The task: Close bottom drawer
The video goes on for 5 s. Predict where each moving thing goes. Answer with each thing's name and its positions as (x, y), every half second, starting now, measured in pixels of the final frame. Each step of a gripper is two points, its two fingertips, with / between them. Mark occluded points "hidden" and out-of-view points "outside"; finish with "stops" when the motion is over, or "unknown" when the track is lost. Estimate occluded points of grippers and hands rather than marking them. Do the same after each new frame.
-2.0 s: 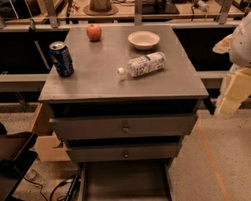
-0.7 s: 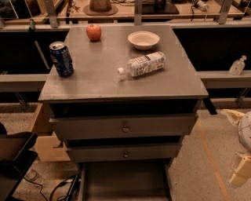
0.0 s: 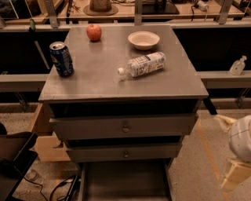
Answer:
robot gripper with yellow fingers: (215, 117)/(223, 189) (201, 149)/(210, 199) (191, 180)/(200, 199) (185, 185)/(194, 199) (184, 184)/(193, 199) (178, 190)/(186, 199) (173, 197)/(181, 199) outside outside outside outside

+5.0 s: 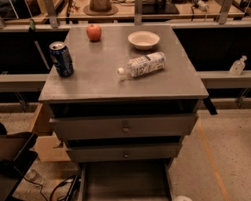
gray bottom drawer: (125, 186) (125, 186) (125, 186) (125, 186) (125, 186) (125, 185) (125, 184) (125, 182) (125, 179) (125, 175) (125, 170)
robot gripper with yellow fingers: outside outside outside outside outside outside outside outside outside (144, 196)/(146, 199) (144, 188)/(146, 199)

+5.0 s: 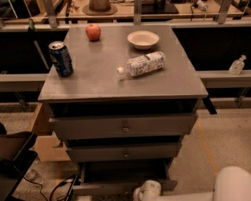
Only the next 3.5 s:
gray bottom drawer: (125, 170) (125, 167) (125, 162) (125, 159) (125, 157) stops
robot gripper with yellow fingers: (144, 188)/(146, 199) (144, 183)/(146, 198) (145, 178)/(147, 192) (146, 174)/(147, 188) (146, 171)/(147, 185) (146, 170)/(148, 183) (146, 170)/(147, 183) (154, 171)/(151, 185)

